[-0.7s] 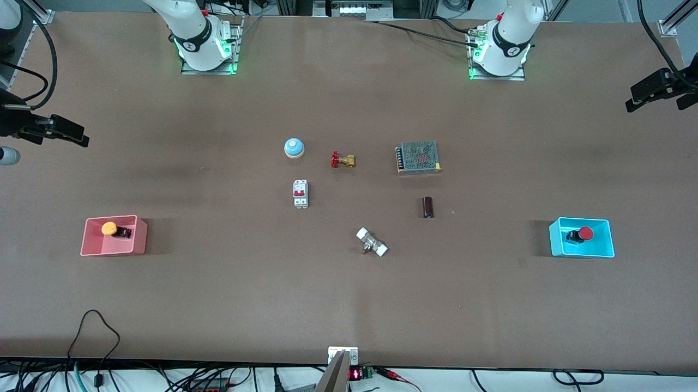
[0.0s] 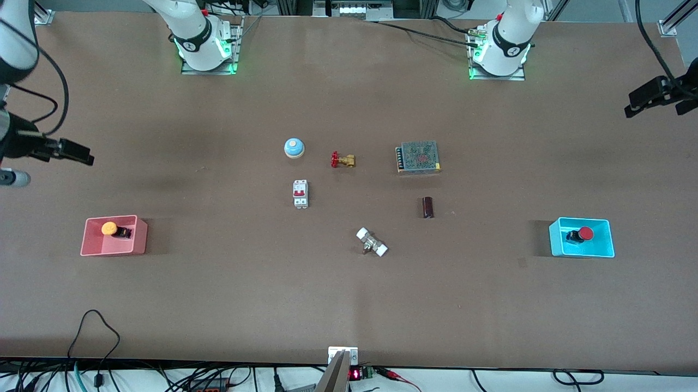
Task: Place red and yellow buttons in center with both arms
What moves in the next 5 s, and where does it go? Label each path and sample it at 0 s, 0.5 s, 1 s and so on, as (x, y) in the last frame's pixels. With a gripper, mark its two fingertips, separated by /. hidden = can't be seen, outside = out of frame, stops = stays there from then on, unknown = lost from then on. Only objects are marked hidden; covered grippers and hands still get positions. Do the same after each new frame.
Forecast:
yellow push button: (115, 230) (115, 230) (115, 230) (115, 230) (115, 230) (115, 230) (115, 230) (106, 233) (108, 225) (146, 222) (206, 223)
robot's left gripper: (629, 111)/(676, 109) (584, 186)/(623, 184) (571, 223)/(605, 221) (573, 229)/(604, 230) (572, 232)/(602, 233) (570, 233)/(599, 234) (573, 237)/(596, 238) (576, 238)/(590, 239) (575, 237)/(589, 238) (574, 237)/(588, 238) (579, 241)/(590, 242)
robot's right gripper: (49, 153)/(89, 156) (70, 198)/(104, 203) (88, 222)/(120, 224) (91, 227)/(123, 228) (97, 228)/(128, 228) (101, 230)/(127, 229) (106, 231)/(122, 230) (99, 234)/(114, 233) (80, 224)/(96, 222) (144, 224)/(159, 223) (200, 227)/(213, 226)

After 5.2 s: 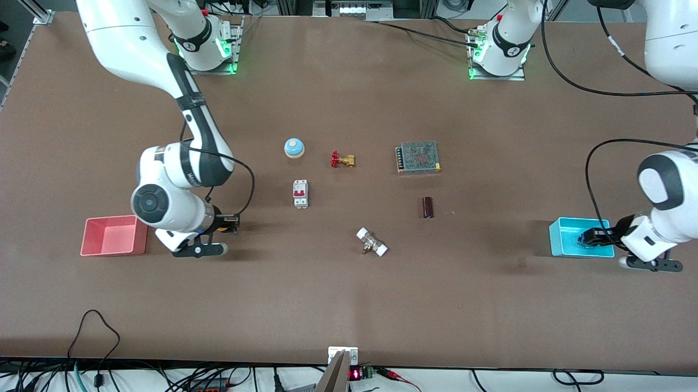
yellow push button: (225, 224) (235, 222) (246, 219) stops
red push button: (591, 237) (535, 234) (479, 231) (465, 229) stops
robot's left gripper: (588, 242)/(600, 243) (544, 246)/(556, 246) (470, 236)/(482, 234) (455, 231)/(466, 229) (457, 231)/(468, 228) (455, 236)/(479, 229) (479, 239)/(509, 231) (537, 217)/(574, 214) (590, 170)/(631, 171) (607, 141)/(649, 142) (608, 134)/(650, 135)
robot's right gripper: (220, 225)/(234, 225) (241, 219)/(254, 219) (239, 218)/(263, 220) (209, 221)/(241, 226) (166, 205)/(200, 212) (126, 192)/(161, 200) (40, 161)/(82, 164) (39, 144)/(81, 146) (37, 137)/(80, 139) stops

